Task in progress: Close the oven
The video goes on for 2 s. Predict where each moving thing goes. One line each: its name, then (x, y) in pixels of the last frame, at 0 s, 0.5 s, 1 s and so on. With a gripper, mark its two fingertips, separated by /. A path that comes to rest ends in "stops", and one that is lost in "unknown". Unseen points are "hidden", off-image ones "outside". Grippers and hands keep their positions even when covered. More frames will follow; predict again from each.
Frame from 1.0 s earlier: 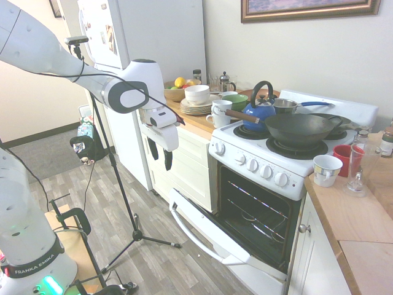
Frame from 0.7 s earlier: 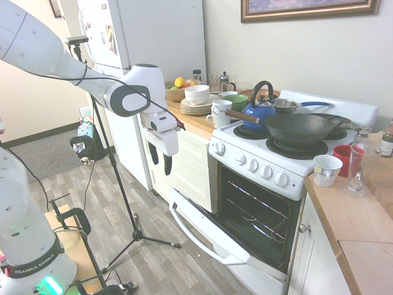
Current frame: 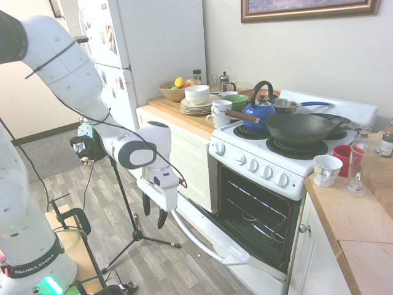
white oven door: (225, 237) (225, 237) (225, 237) (242, 229) (251, 220)
robot gripper: (147, 215)/(159, 229) (152, 238)/(165, 251) (167, 243)/(179, 257) (191, 218)/(202, 230) (198, 191)/(210, 201)

